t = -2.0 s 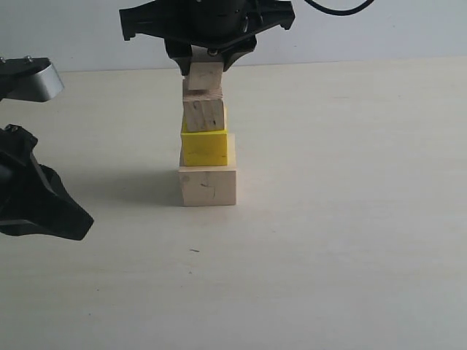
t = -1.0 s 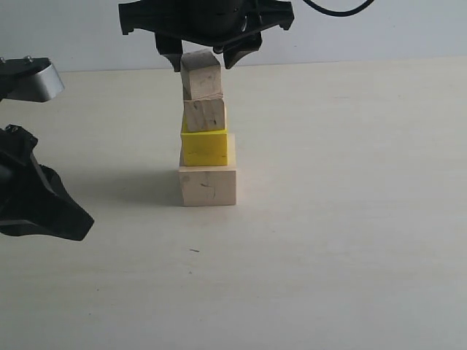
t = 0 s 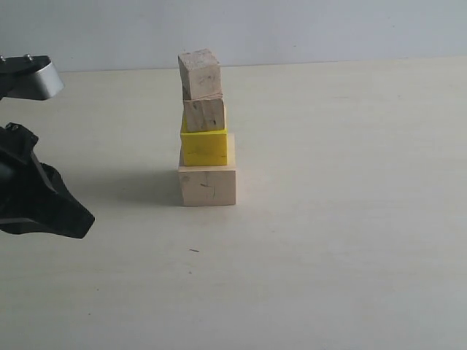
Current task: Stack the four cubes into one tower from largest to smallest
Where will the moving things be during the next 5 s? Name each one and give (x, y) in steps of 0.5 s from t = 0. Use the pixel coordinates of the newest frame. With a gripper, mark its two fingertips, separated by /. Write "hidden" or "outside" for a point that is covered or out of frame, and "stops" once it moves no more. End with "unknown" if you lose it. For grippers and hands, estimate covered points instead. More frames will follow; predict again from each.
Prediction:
robot's left gripper: (90, 230)/(90, 230) (100, 186)/(101, 187) (135, 94)/(136, 94) (165, 69)/(165, 69) (171, 74)/(171, 74) (175, 79)/(175, 79) (176, 77)/(176, 77) (178, 74)/(178, 74) (179, 71)/(179, 71) (181, 78)/(181, 78) (182, 81)/(182, 81)
robot's right gripper: outside (353, 74)/(354, 74) (277, 99)/(277, 99) (251, 83)/(252, 83) (236, 82)/(236, 82) (233, 80)/(233, 80) (228, 77)/(229, 77) (225, 79)/(225, 79) (223, 80)/(223, 80) (222, 82)/(222, 82) (226, 76)/(227, 76)

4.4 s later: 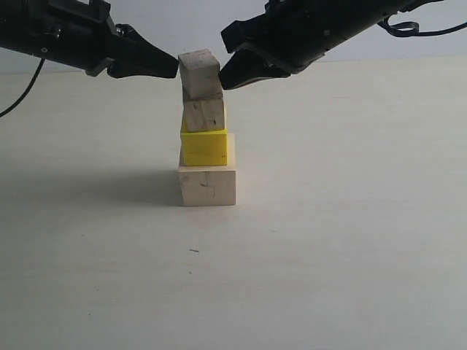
robot's left gripper: (180, 73)/(180, 73) (182, 81)/(182, 81) (182, 81)/(182, 81) (182, 81)/(183, 81) (183, 80)/(183, 80) (162, 87)/(162, 87) (157, 147)/(157, 147) (167, 170)/(167, 170) (170, 170)/(170, 170) (177, 173)/(177, 173) (178, 173)/(178, 173)
robot's right gripper: (222, 82)/(222, 82) (231, 79)/(231, 79) (221, 93)/(221, 93) (221, 84)/(221, 84) (220, 86)/(220, 86) (246, 83)/(246, 83) (281, 91)/(281, 91) (290, 119)/(290, 119) (289, 116)/(290, 116) (289, 115)/(290, 115) (290, 108)/(290, 108)

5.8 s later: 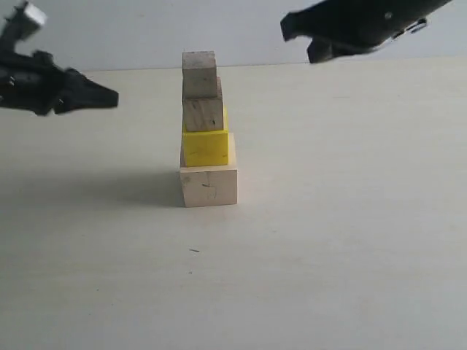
robot's left gripper: (122, 104)/(123, 104) outside outside outside outside outside outside outside outside outside outside
robot's right gripper: (311, 56)/(311, 56) outside outside outside outside outside outside outside outside stops

